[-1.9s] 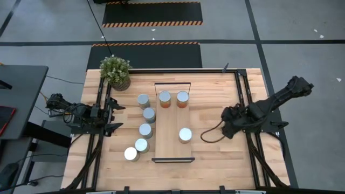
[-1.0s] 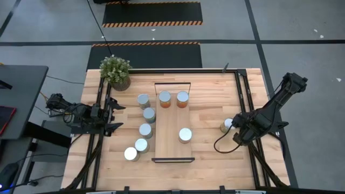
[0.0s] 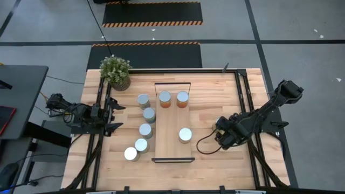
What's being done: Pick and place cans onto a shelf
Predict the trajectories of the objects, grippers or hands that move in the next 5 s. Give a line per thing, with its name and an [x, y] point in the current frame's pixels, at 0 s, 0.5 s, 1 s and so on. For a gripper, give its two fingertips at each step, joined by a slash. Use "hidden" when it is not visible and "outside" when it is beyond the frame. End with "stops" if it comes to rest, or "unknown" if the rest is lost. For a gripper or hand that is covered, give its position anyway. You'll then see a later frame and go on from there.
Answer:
yellow can with silver lid: [219, 124] [212, 124] [210, 122] [208, 121] [204, 120] [194, 116] [186, 111] [185, 113] [183, 114] stops
robot's right gripper: [218, 132]/[226, 122] [211, 130]/[217, 120] [210, 126]/[216, 118] [207, 126]/[213, 118] [203, 125]/[209, 116] [194, 122]/[199, 111] [185, 117]/[188, 106] [183, 122]/[186, 111] [182, 121]/[185, 109] [181, 117]/[184, 105] [181, 115]/[185, 103]

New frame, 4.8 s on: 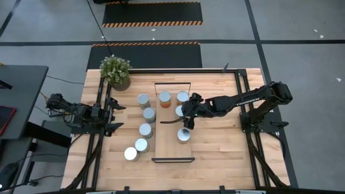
robot's left gripper: [126, 108]/[123, 123] [126, 108]/[123, 123] [126, 108]/[124, 123] [128, 98]/[132, 108] [135, 102]/[141, 109] [137, 105]/[143, 112] [137, 103]/[144, 109] [137, 102]/[144, 109] [139, 101]/[146, 107] [137, 96]/[145, 102] [138, 97]/[146, 103]
robot's right gripper: [181, 117]/[184, 104] [180, 114]/[185, 103] [173, 120]/[177, 107] [185, 115]/[189, 102] [188, 118]/[191, 104] [188, 120]/[190, 105] [187, 121]/[189, 107] stops

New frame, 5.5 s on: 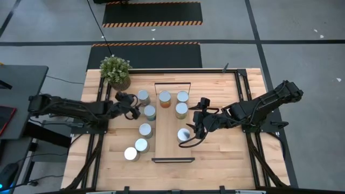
grey can with silver lid: [144, 98] [145, 97] [147, 97] [148, 97] [151, 96] [152, 95] stops
robot's left gripper: [135, 97]/[142, 104] [133, 93]/[139, 101] [137, 97]/[141, 105] [143, 93]/[148, 102] [147, 91]/[151, 100] [149, 90]/[152, 99] [146, 87]/[149, 97] [143, 87]/[147, 97] [140, 88]/[144, 98] [138, 94]/[142, 104] [136, 103]/[138, 115]

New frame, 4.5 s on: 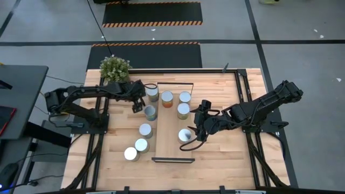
teal can with silver lid: [150, 113] [150, 113] [150, 113] [150, 113] [150, 113] [150, 113] [152, 111] [162, 115] stops
robot's left gripper: [138, 94]/[142, 104] [136, 103]/[138, 115] [142, 107]/[143, 119] [147, 106]/[149, 118] [150, 107]/[152, 119] [149, 107]/[151, 118] [150, 102]/[152, 113] [161, 109]/[162, 121] [164, 107]/[165, 118] stops

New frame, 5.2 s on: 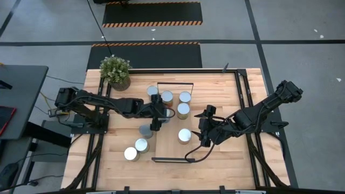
grey can with silver lid: [153, 94] [153, 94] [153, 94] [153, 94] [153, 94] [153, 94] [152, 94] [150, 93] [148, 92] [149, 103] [151, 116]
robot's left gripper: [166, 105]/[166, 119] [161, 106]/[159, 121] [162, 100]/[161, 114] [154, 101]/[154, 115] [144, 94]/[147, 106] [146, 89]/[151, 100] [149, 89]/[153, 100] [152, 88]/[155, 99] [148, 86]/[151, 96] [147, 97]/[148, 108] [153, 113]/[151, 124]

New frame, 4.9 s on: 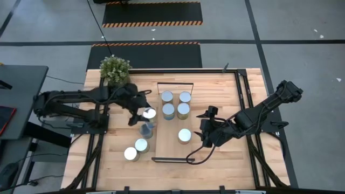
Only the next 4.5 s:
grey can with silver lid: [150, 115] [157, 120] [165, 125] [165, 125] [166, 125] [166, 126] [166, 126] [166, 126] stops
robot's left gripper: [152, 110]/[150, 121] [157, 115]/[157, 128] [164, 118]/[165, 131] [165, 121]/[166, 134] [167, 119]/[167, 132] [167, 118]/[167, 132] [167, 119]/[167, 132] [167, 119]/[167, 132] [167, 120]/[167, 133] [167, 122]/[166, 135]
robot's right gripper: [194, 131]/[197, 117] [201, 131]/[206, 118] [198, 133]/[202, 119] [195, 136]/[199, 122] [195, 140]/[198, 126] stops

